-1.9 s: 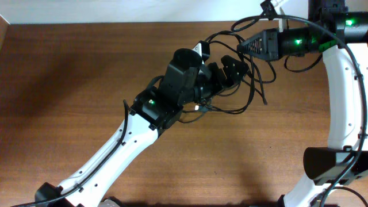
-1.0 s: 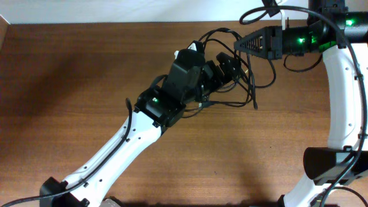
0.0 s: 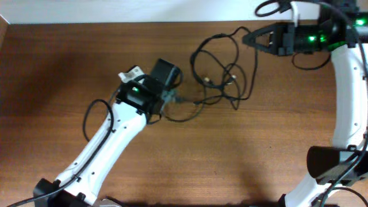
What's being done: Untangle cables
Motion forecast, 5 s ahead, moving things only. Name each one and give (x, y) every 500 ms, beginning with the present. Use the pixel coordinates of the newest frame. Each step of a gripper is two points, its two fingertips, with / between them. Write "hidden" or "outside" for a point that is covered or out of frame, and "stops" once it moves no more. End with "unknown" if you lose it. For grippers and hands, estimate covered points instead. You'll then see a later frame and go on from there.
black cable 1: (229, 64) (241, 60) (228, 69) (228, 69) (225, 77) (240, 74) (252, 83) (253, 97) (247, 97) stops
black cable 2: (217, 87) (229, 85) (214, 95) (214, 96) (212, 110) (212, 112) (212, 110) stops
black cable 3: (210, 93) (223, 91) (206, 102) (205, 103) (207, 114) (206, 115) (207, 113) (211, 113) stops
robot's left gripper: (138, 109)/(162, 90) (177, 87)/(203, 76) (203, 84)/(230, 78) (203, 80)/(228, 70) (182, 82)/(205, 68) (153, 106)/(170, 96) (158, 106)/(176, 96) (167, 103)/(186, 99) (165, 94)/(191, 95) (161, 102)/(188, 104) (161, 102)/(188, 104)
robot's right gripper: (244, 39)/(244, 39) (253, 35)/(253, 35) (236, 43)/(236, 43) (235, 43)/(235, 43) (236, 42)/(236, 42) (264, 29)/(264, 29) (341, 17)/(341, 17) outside (285, 30)/(303, 37) (262, 61)/(288, 58) (255, 83)/(277, 78)

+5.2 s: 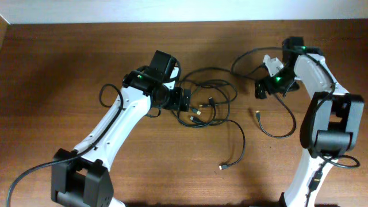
black cable 1: (245, 97) (243, 91) (264, 56) (287, 39) (300, 46) (337, 60) (357, 75) (365, 94) (367, 101) stops
robot's right gripper: (257, 95)/(278, 90) (269, 96)/(269, 96) (290, 28)/(290, 28) outside (337, 7)/(337, 7) outside outside outside outside (340, 51)/(361, 62) (257, 64)/(279, 63)

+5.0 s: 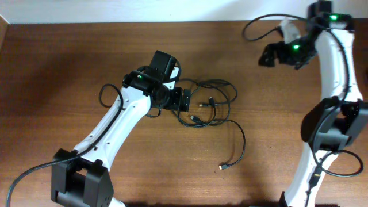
black cable 2: (214, 108) (214, 108) (214, 108) (214, 108) (217, 103) (224, 91) (232, 80) (236, 78) (238, 83) (230, 71) (246, 53)
black cable 3: (210, 112) (210, 112) (210, 112) (210, 112) (212, 105) (217, 90) (221, 75) (225, 73) (227, 79) (218, 65) (236, 43)
robot's left gripper: (161, 102)/(188, 104) (161, 102)/(188, 104) (161, 102)/(188, 104) (161, 102)/(188, 104) (161, 102)/(188, 104) (161, 102)/(188, 104) (161, 102)/(188, 104) (161, 102)/(188, 104) (171, 97)/(197, 97) (187, 92)/(211, 88) (149, 89)/(171, 78)
robot's right gripper: (257, 64)/(279, 63) (229, 79)/(249, 72) (227, 82)/(244, 72) (226, 79)/(236, 69) (221, 89)/(229, 79) (229, 89)/(229, 89) (243, 64)/(243, 64) (253, 63)/(253, 63) (253, 67)/(253, 67) (238, 55)/(238, 55) (262, 40)/(263, 39)

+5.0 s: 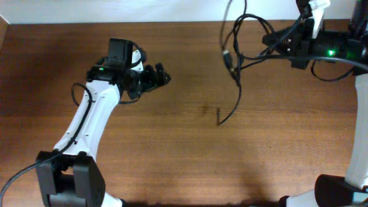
black cable 2: (246, 53) (244, 55) (239, 60) (227, 63) (224, 62) (244, 60) (256, 59) (271, 65) (269, 68) (268, 72) (277, 83)
black cable 3: (236, 43) (234, 46) (230, 52) (213, 60) (195, 67) (190, 75) (197, 78) (205, 84) (198, 85) (197, 91) (215, 109)
robot's left gripper: (149, 89)/(171, 78) (198, 76)/(218, 72) (203, 67)/(227, 62) (175, 79)/(199, 69) (165, 83)/(185, 78) (156, 89)/(172, 87) (152, 90)/(171, 90) (149, 92)/(170, 92) (138, 94)/(157, 92) (114, 100)/(133, 92) (137, 92)/(153, 89)
robot's right gripper: (262, 40)/(263, 39) (259, 41)/(260, 41) (258, 44)/(258, 44) (252, 46)/(252, 46) (275, 36)/(275, 36) (306, 31)/(306, 31) (336, 29)/(337, 29) outside outside outside outside

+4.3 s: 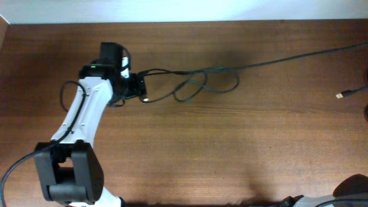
black cable 2: (265, 68) (273, 79) (282, 90) (291, 107) (296, 122) (296, 122) (296, 122) (296, 122) (296, 122) (298, 100) (298, 77)
black cable 3: (190, 84) (208, 102) (226, 119) (237, 130) (237, 131) (237, 131) (237, 131) (237, 131) (237, 131) (260, 120) (281, 110)
robot's left gripper: (124, 96)/(145, 90) (127, 93)/(141, 90) (155, 91)/(176, 93) (170, 93)/(190, 98) (170, 93)/(191, 98) (175, 95)/(197, 102) (175, 94)/(198, 101) (174, 95)/(198, 102) (174, 97)/(197, 103) (174, 97)/(197, 104) (177, 98)/(200, 104)
robot's right gripper: outside outside (359, 33)/(359, 33) (321, 43)/(331, 42) (308, 54)/(334, 56) (274, 96)/(295, 98) (289, 111)/(313, 128) (296, 104)/(314, 125) (319, 109)/(327, 122) (320, 112)/(320, 113) (340, 8)/(340, 8)

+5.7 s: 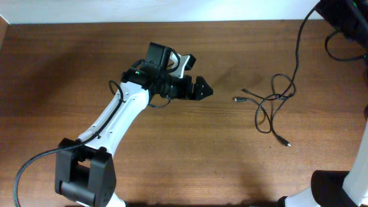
black cable 2: (285, 72) (271, 68) (262, 70) (258, 73) (251, 76) (243, 82) (241, 85) (258, 69) (283, 54) (319, 67) (325, 92)
black cable 3: (269, 113) (258, 112) (250, 115) (248, 115) (246, 116) (244, 119) (243, 121) (231, 122) (219, 122) stops
robot's left gripper: (193, 93)/(213, 92) (222, 93)/(241, 93) (225, 102)/(246, 98) (219, 103)/(241, 98) (215, 103)/(238, 98) (212, 101)/(235, 97) (216, 109)/(236, 109) (210, 107)/(210, 107) (196, 113)/(196, 113) stops
robot's right gripper: outside outside (291, 1)/(291, 1) (283, 8)/(283, 8) (270, 15)/(270, 15) (251, 22)/(251, 22) (251, 22)/(251, 22) (254, 16)/(255, 17) outside outside outside

